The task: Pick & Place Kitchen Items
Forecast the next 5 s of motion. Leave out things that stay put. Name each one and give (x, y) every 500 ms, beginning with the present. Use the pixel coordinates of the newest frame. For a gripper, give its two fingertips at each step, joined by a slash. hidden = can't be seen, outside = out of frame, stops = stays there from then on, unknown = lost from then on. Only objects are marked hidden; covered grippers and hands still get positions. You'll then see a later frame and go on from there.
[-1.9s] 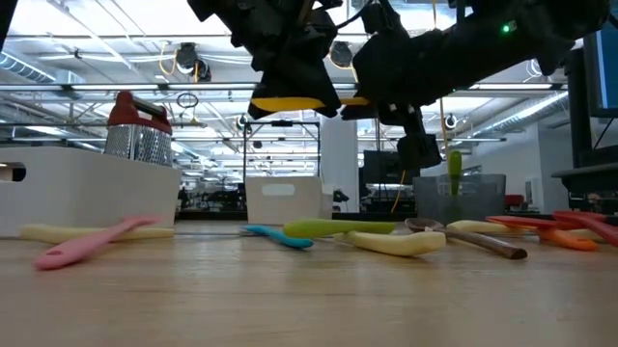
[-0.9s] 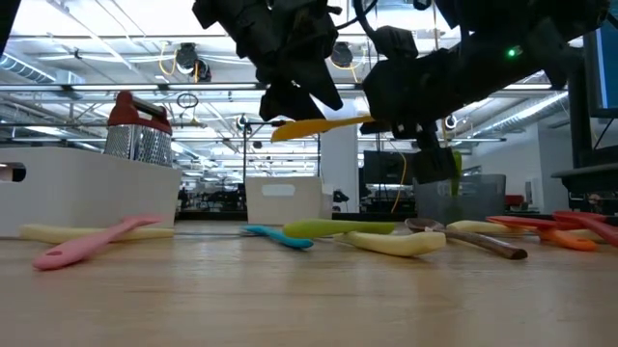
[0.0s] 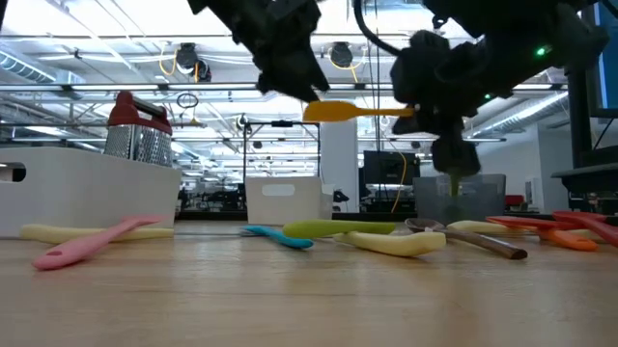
yellow spatula: (367, 112) (421, 97) (467, 105) (468, 116) (468, 127) (471, 138) (466, 153) (459, 168) (455, 177) stops
robot's left gripper: (319, 100)/(325, 86) (306, 82)/(311, 70) (313, 88)/(315, 77) (315, 73)/(313, 60) (313, 58)/(308, 42) (310, 52)/(304, 34) (309, 48)/(301, 29) (308, 48)/(300, 28) (290, 43)/(273, 19) (267, 29)/outside (270, 27)/outside
robot's right gripper: (396, 129)/(396, 129) (428, 128)/(428, 128) (463, 135)/(463, 135) (464, 156)/(464, 156) (462, 171)/(462, 171) (467, 181)/(467, 181) (444, 174)/(453, 178) (442, 169)/(453, 174) (441, 136)/(450, 142) (451, 93)/(455, 102) (461, 74)/(460, 84)

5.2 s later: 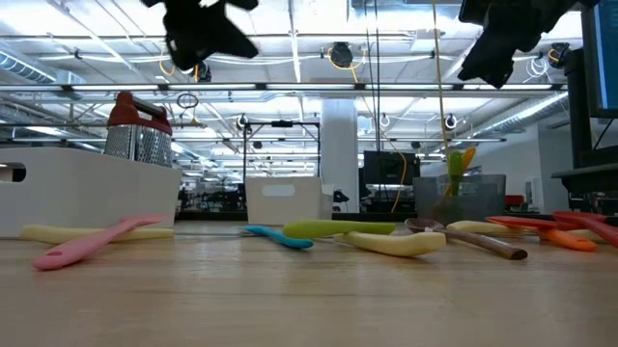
pink spatula: (95, 242) (95, 242) (95, 242) (95, 242) (95, 242) (95, 242) (95, 242) (95, 242) (103, 236) (133, 217) (248, 126)
cream-handled knife: (126, 233) (126, 233) (126, 233) (126, 233) (126, 233) (126, 233) (126, 233) (131, 233) (154, 235) (167, 236) (167, 236)
blue utensil: (279, 236) (279, 236) (279, 236) (279, 236) (279, 236) (279, 236) (279, 236) (280, 236) (287, 237) (295, 237) (295, 237)
green utensil: (339, 228) (339, 228) (339, 228) (339, 228) (339, 228) (339, 228) (339, 228) (339, 228) (343, 228) (351, 228) (351, 228)
robot's left gripper: (253, 54)/(249, 9) (159, 143)/(184, 121) (127, 186)/(163, 169) (103, 194)/(146, 176) (82, 201)/(132, 180) (82, 235)/(134, 219) (78, 277)/(131, 267) (79, 274)/(126, 266) (110, 263)/(114, 262) (145, 217)/(146, 217) (256, 129)/(257, 129)
robot's right gripper: (463, 68)/(460, 77) (468, 55)/(464, 65) (468, 56)/(464, 65) (468, 56)/(464, 65) (468, 56)/(464, 65) (469, 56)/(464, 65) (469, 56)/(464, 65) (469, 56)/(464, 65) (469, 56)/(464, 65) (469, 56)/(464, 65) (461, 55)/(456, 64)

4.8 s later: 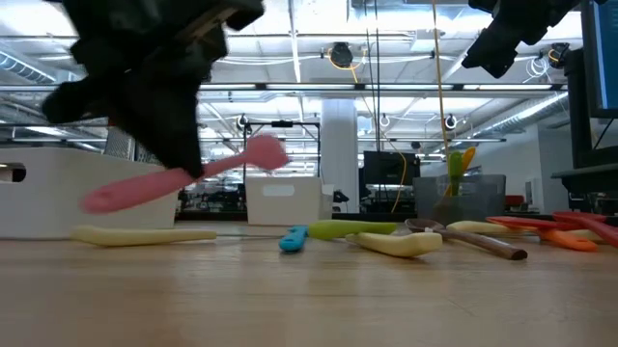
pink spatula: (185, 176) (343, 50) hidden hidden hidden (368, 1) (375, 4) (403, 38) (428, 82) (434, 118) (445, 134)
robot's left gripper: (196, 176)/(196, 176) (333, 53)/(334, 52) outside outside outside outside outside (344, 31)/(345, 30) (307, 66)/(308, 65) (298, 82)/(299, 81) (296, 82)/(297, 82)
robot's right gripper: (469, 56)/(464, 65) (440, 71)/(436, 79) (427, 24)/(421, 33) outside/(421, 3) outside outside outside (387, 45)/(388, 46) (415, 86)/(415, 87) (418, 132)/(419, 132) (432, 148)/(433, 149)

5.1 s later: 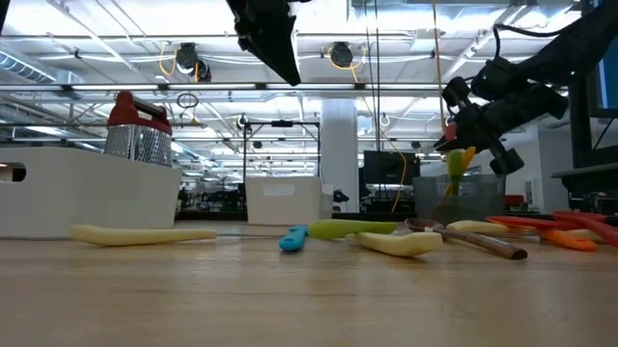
pink spatula: (447, 138) (467, 141) (469, 136) (463, 137) (463, 140) (468, 144) (473, 141) (482, 138) (484, 145) (471, 150) (468, 152)
robot's right gripper: (434, 146)/(435, 147) (454, 151)/(454, 152) (452, 147)/(454, 149) (439, 145)/(441, 148) (439, 148)/(441, 150) (439, 156)/(441, 159) (442, 150)/(442, 150) (465, 160)/(466, 161) (463, 159)/(467, 164) (456, 154)/(462, 161) (452, 151)/(458, 158)

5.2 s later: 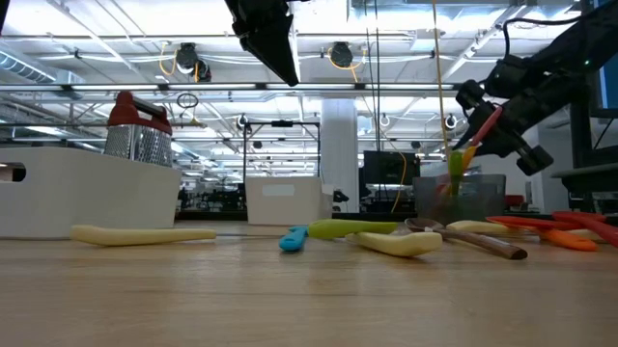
pink spatula: (467, 152) (471, 149) (466, 166) (466, 170) (466, 175) (465, 183) stops
robot's left gripper: (294, 83)/(295, 83) (292, 85)/(292, 85) (292, 85)/(292, 84) (292, 85)/(292, 84) (291, 86)/(291, 85) (290, 83)/(290, 82) (261, 70)/(261, 68) (245, 46)/(244, 43) (262, 107)/(261, 105) (274, 122)/(274, 120) (262, 101)/(262, 99)
robot's right gripper: (451, 149)/(458, 156) (459, 142)/(465, 150) (467, 152)/(474, 159) (478, 136)/(484, 142) (494, 104)/(498, 111) (525, 83)/(527, 92) (517, 115)/(518, 125) (506, 75)/(501, 86) (525, 58)/(517, 70) (497, 72)/(490, 81) (487, 85)/(483, 89)

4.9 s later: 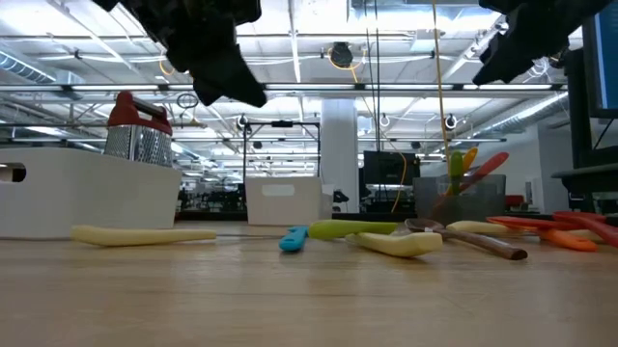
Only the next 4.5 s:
robot's left gripper: (263, 102)/(263, 100) (278, 77)/(278, 74) (305, 36)/(305, 33) (299, 39)/(299, 35) (301, 58)/(302, 46) (301, 70)/(309, 35) (294, 81)/(310, 55) (284, 182)/(306, 174) (295, 189)/(311, 181) (289, 191)/(314, 180)

